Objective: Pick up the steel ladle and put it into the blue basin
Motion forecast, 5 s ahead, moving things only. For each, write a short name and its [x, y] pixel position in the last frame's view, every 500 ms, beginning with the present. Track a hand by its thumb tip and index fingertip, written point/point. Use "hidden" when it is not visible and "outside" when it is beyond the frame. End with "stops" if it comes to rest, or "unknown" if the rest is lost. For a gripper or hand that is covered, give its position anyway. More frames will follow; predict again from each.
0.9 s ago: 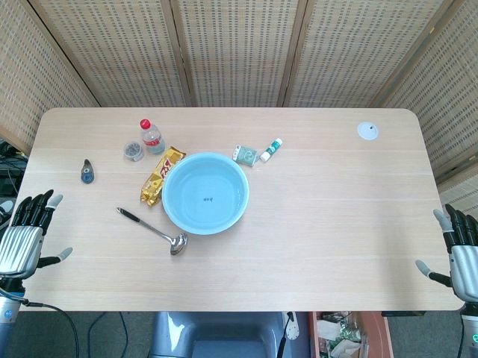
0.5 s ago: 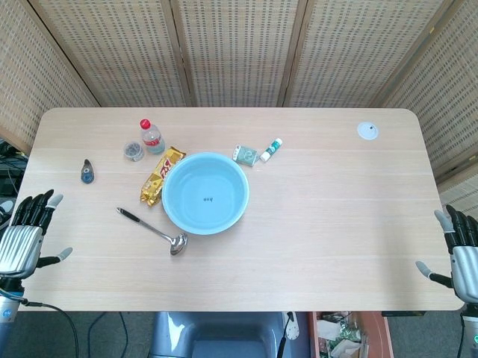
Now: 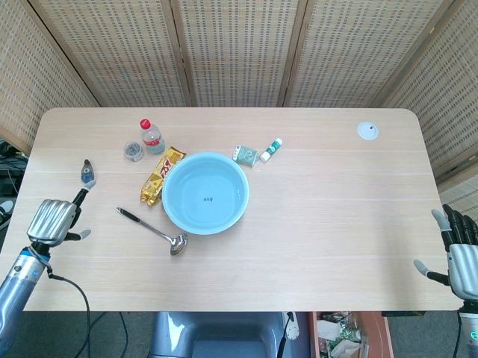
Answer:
steel ladle with black handle: [154, 230] [154, 230] [154, 230] [154, 230] [155, 230] [156, 230] [156, 230] [156, 230] [166, 228] [181, 187] [185, 177]
left robot hand: [90, 231]/[94, 181] [105, 225]/[117, 201] [124, 219]/[132, 209] [131, 219]/[139, 211] [132, 220]/[140, 213] [136, 219]/[142, 213] [136, 217]/[140, 211] [135, 217]/[140, 210] [144, 213]/[149, 206] [156, 176]/[161, 166] [164, 166]/[169, 157]
right robot hand: [415, 261]/[432, 210] [411, 261]/[426, 210] [410, 260]/[426, 210] [409, 260]/[424, 210] [409, 261]/[423, 211] [409, 262]/[423, 211] [409, 262]/[424, 211] [410, 263]/[425, 211] [412, 262]/[429, 211] [417, 259]/[436, 208] [415, 260]/[432, 210]

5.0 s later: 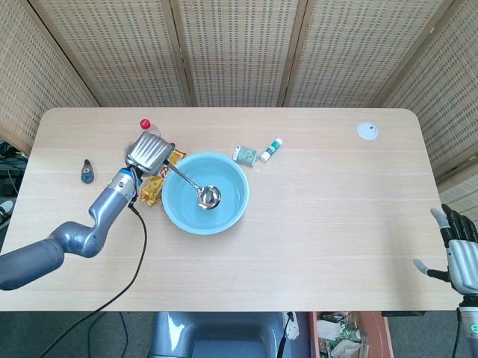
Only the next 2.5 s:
steel ladle with black handle: [185, 177] [196, 175] [203, 183] [205, 184] [202, 182] [193, 180]
left robot hand: [164, 166]/[169, 157] [179, 163]/[184, 155] [189, 171]/[193, 163] [191, 172]/[196, 165] [184, 169]/[190, 161] [170, 169]/[176, 158]
right robot hand: [415, 260]/[432, 210] [420, 257]/[440, 207] [424, 257]/[444, 205] [425, 256]/[447, 205] [423, 256]/[444, 205] [421, 257]/[442, 206]

